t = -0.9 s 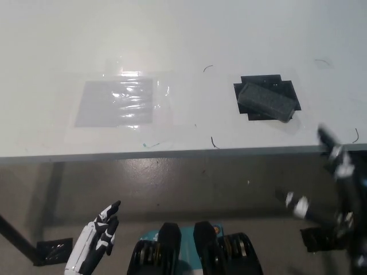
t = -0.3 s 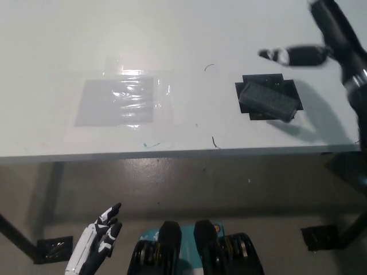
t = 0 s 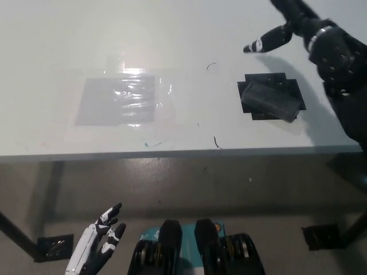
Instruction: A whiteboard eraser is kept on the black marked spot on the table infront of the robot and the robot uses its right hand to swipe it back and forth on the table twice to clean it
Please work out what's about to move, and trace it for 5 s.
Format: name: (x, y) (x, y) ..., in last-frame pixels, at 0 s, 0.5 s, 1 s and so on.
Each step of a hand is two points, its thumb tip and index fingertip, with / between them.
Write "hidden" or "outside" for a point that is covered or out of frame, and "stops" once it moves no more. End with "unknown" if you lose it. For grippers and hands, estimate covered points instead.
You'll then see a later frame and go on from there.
dark whiteboard eraser: (268, 101) (268, 101) (268, 101) (268, 101) (269, 100) (272, 76) (273, 68) (271, 82) (217, 88) (129, 95) (189, 97)
left robot hand: (124, 225)/(121, 203) (125, 227)/(120, 201) (127, 228)/(121, 200) (127, 227)/(122, 199) (128, 227)/(122, 199) (128, 224)/(122, 196) (128, 224)/(122, 195) (128, 223)/(122, 195) (123, 225)/(120, 197) (113, 225)/(117, 199) (115, 224)/(117, 197)
right robot hand: (244, 50)/(253, 0) (260, 96)/(256, 50) (267, 100)/(262, 58) (267, 105)/(265, 66) (275, 113)/(279, 84) (272, 94)/(283, 66) (272, 89)/(282, 57) (270, 104)/(282, 73) (218, 110)/(228, 78) (134, 117)/(139, 84) (191, 116)/(196, 84)

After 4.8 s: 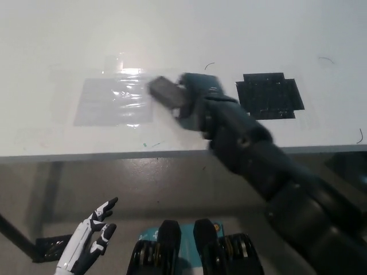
dark whiteboard eraser: (174, 96) (213, 97) (260, 92) (326, 93) (366, 96) (326, 94) (279, 91) (277, 91) (279, 96) stops
left robot hand: (114, 225)/(117, 198) (117, 222)/(118, 195) (118, 223)/(119, 195) (119, 224)/(119, 196) (120, 225)/(120, 198) (121, 226)/(121, 199) (121, 226)/(121, 199) (121, 227)/(120, 200) (123, 227)/(120, 200) (124, 227)/(120, 200) (126, 234)/(122, 207)
right robot hand: (175, 116)/(181, 84) (215, 116)/(219, 83) (263, 113)/(268, 78) outside outside outside (286, 106)/(288, 78) (278, 110)/(282, 74) (256, 103)/(269, 56) (268, 72)/(295, 15) (239, 195)/(263, 121)

